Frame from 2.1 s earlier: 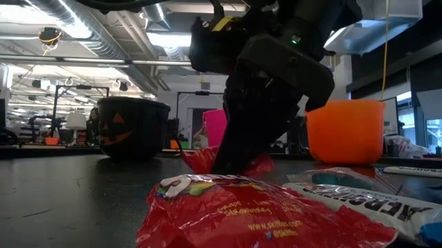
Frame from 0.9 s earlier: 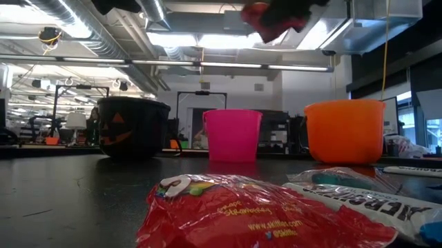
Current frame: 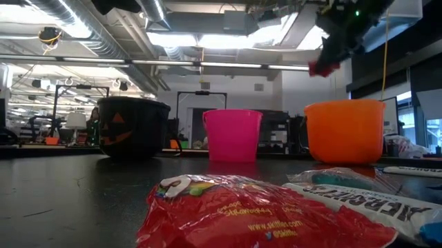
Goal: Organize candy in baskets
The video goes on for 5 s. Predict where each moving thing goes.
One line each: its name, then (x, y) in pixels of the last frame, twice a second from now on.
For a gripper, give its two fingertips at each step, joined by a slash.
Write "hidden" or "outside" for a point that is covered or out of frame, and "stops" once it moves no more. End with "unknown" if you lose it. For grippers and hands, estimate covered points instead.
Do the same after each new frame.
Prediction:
orange candy in clear wrapper: hidden hidden hidden hidden hidden hidden (373, 73) (304, 33) (245, 15) (232, 38) (229, 67)
right gripper: (314, 68)/(319, 72) (322, 70)/(328, 78) (344, 56)/(353, 68) (378, 28)/(392, 43) outside outside (380, 77)/(385, 85) (311, 38)/(314, 46) (247, 22)/(248, 28) (231, 44)/(232, 50) (227, 72)/(231, 78)
left gripper: (137, 12)/(141, 8) (137, 12)/(141, 8) (135, 20)/(139, 16) (131, 37)/(134, 32) (132, 34)/(136, 29) (133, 31)/(137, 26) (139, 23)/(143, 18) (147, 10)/(151, 6) outside outside outside

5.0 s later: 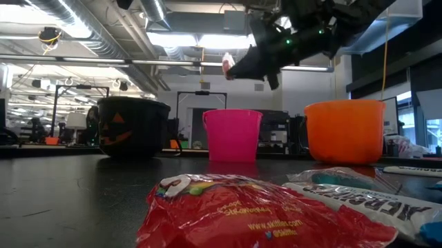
right gripper: (227, 72)/(231, 78) (230, 76)/(235, 83) (228, 67)/(234, 77) (227, 17)/(235, 28) outside outside outside outside outside outside outside

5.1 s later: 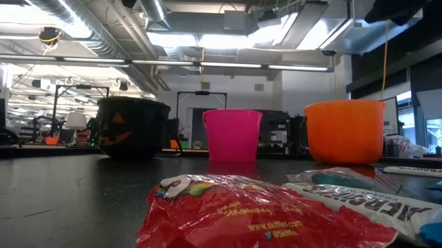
red Skittles packet: hidden hidden hidden hidden hidden hidden hidden (407, 46) (381, 54) (337, 68) hidden
right gripper: outside outside outside outside outside outside outside (411, 38)/(425, 47) (384, 48)/(395, 55) (340, 64)/(346, 68) (336, 71)/(343, 76)

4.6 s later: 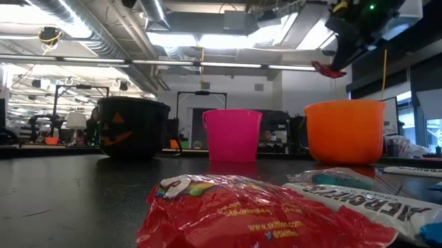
blue and white candy bar: (440, 185) (440, 185) (440, 185) (440, 185) (440, 185) (440, 185) (440, 185) (431, 184) stops
right gripper: (331, 67)/(336, 71) (337, 72)/(345, 78) (345, 75)/(354, 81) (360, 56)/(367, 63) outside outside outside outside outside outside outside

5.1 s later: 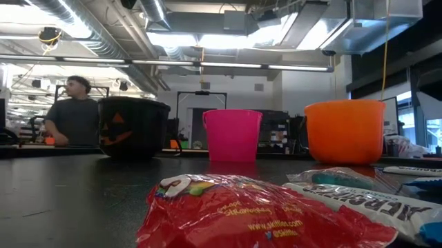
orange candy in clear wrapper: hidden hidden hidden (291, 80) (240, 90) hidden hidden hidden hidden hidden hidden
right gripper: outside outside outside (289, 65)/(296, 69) (242, 81)/(246, 84) (240, 82)/(247, 86) (251, 62)/(256, 70) (301, 29)/(303, 37) outside outside outside

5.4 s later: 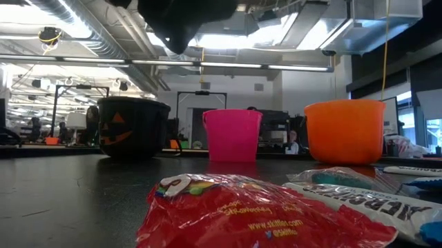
red Skittles packet: (254, 217) (254, 217) (254, 217) (254, 217) (254, 217) (268, 204) (204, 17) (197, 3) (193, 2) (191, 2) (205, 4)
left gripper: (235, 1)/(231, 14) (247, 52)/(253, 80) (239, 93)/(258, 121) (195, 134)/(233, 141) (211, 229)/(238, 193) (224, 215)/(229, 180) (181, 22)/(193, 12) (183, 3)/(193, 1) outside outside outside

